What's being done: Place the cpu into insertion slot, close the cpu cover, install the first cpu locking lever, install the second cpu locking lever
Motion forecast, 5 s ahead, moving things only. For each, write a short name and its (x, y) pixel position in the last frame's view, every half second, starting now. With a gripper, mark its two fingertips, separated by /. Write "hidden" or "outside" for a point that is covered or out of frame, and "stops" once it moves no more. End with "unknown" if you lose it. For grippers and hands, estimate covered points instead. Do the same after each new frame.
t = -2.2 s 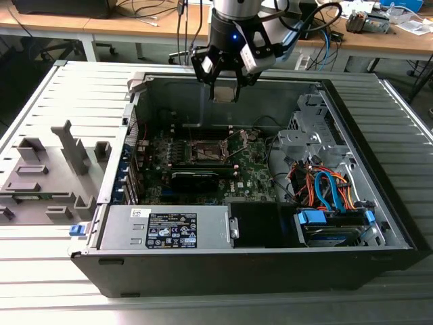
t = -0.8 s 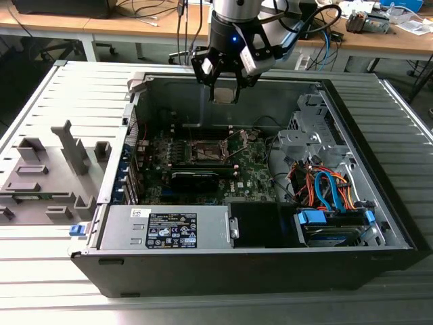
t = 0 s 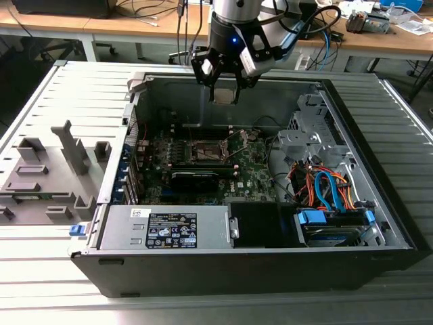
square silver CPU: (224, 96) (223, 97) (223, 99) (223, 100) (223, 103) (223, 103) (222, 104) (222, 105) stops
gripper: (233, 102)/(213, 100) (233, 102)/(212, 101) (233, 104)/(212, 102) (233, 106)/(212, 105) (232, 108)/(211, 107) (232, 109)/(211, 108) stops

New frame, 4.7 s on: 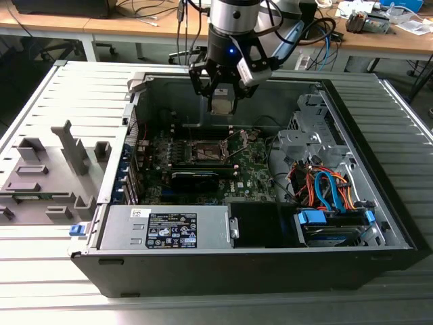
square silver CPU: (221, 107) (221, 107) (221, 108) (221, 109) (221, 109) (219, 110) (218, 113) (216, 117) (215, 121) (214, 125) (213, 129)
gripper: (231, 112)/(211, 111) (231, 112)/(210, 111) (231, 113)/(210, 112) (231, 113)/(210, 112) (230, 114)/(210, 113) (230, 114)/(209, 113) (227, 119)/(206, 118) (226, 123)/(206, 122) (225, 126)/(204, 125) (224, 129)/(204, 129) (223, 133)/(203, 132)

